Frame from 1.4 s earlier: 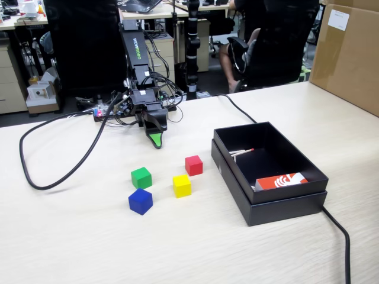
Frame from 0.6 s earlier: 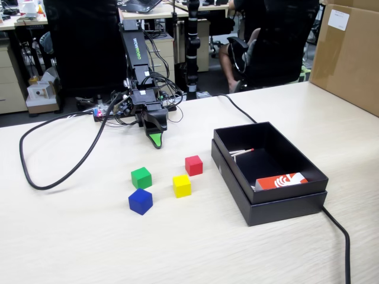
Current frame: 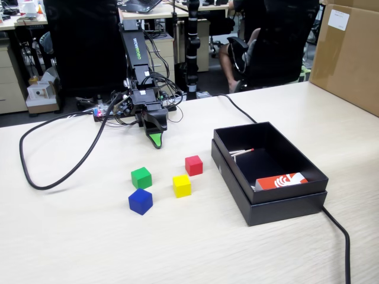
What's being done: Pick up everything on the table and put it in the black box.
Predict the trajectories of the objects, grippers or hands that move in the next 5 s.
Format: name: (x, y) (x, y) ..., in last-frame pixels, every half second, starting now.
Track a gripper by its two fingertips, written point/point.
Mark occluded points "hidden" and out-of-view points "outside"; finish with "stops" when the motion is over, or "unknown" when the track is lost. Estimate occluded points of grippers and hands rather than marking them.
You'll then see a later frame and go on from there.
red cube: (194, 166) (194, 166) (194, 166) (194, 166) (193, 165) (193, 165) (198, 159) (227, 134) (235, 150) (236, 157) (236, 157)
black robot gripper: (159, 147)/(162, 131) (162, 142)/(166, 129) (165, 137)/(171, 127) (169, 131)/(176, 124) (177, 143)/(184, 141) (184, 155)/(192, 158) (196, 159)/(204, 167) (224, 132)/(237, 140) (232, 146)/(245, 154) (224, 146)/(240, 154) (181, 134)/(193, 139)

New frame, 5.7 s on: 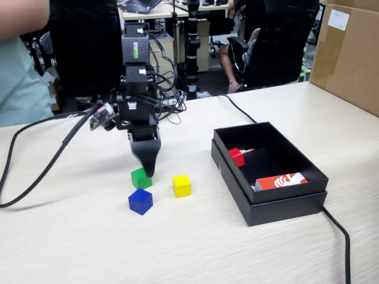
green cube: (142, 178) (140, 177) (200, 126) (249, 137) (250, 144) (251, 151) (252, 158) stops
blue cube: (140, 201) (140, 201) (140, 201) (140, 201) (140, 201) (140, 201) (140, 201) (140, 201) (140, 199) (174, 158) (222, 137)
black robot gripper: (146, 164)/(150, 176) (141, 173)/(142, 184) (194, 122)/(207, 131) (243, 133)/(258, 140) (212, 137)/(225, 144) (182, 141)/(192, 148) (152, 145)/(160, 151) (144, 176)/(148, 188) (140, 191)/(139, 207) (168, 158)/(174, 168) (214, 139)/(226, 144)

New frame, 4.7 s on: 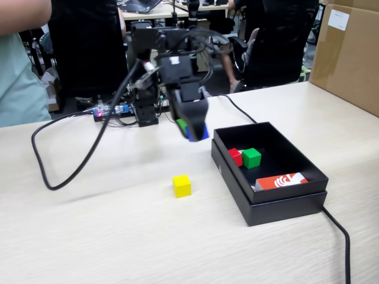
blue cube: (197, 131) (240, 141) (249, 144) stops
yellow cube: (182, 186) (182, 186) (182, 186) (182, 186) (182, 186) (182, 185) (191, 170) (233, 118) (230, 140) (229, 149) (229, 149)
black robot gripper: (187, 135)/(198, 140) (232, 142)/(245, 147) (224, 135)/(238, 138) (202, 133)/(215, 135) (175, 161)/(185, 173) (177, 179)/(183, 193) (187, 169)/(192, 179) (225, 120)/(240, 124) (225, 133)/(242, 138) (202, 122)/(215, 122) (171, 121)/(176, 118)

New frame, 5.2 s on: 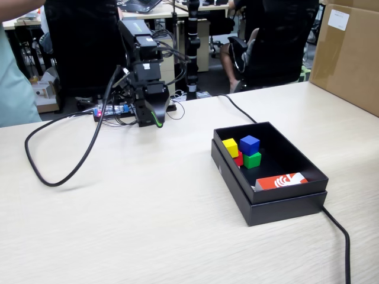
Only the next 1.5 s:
black robot gripper: (160, 127)/(162, 125) (155, 142)/(160, 134) (156, 148)/(159, 132) (156, 148)/(159, 132)

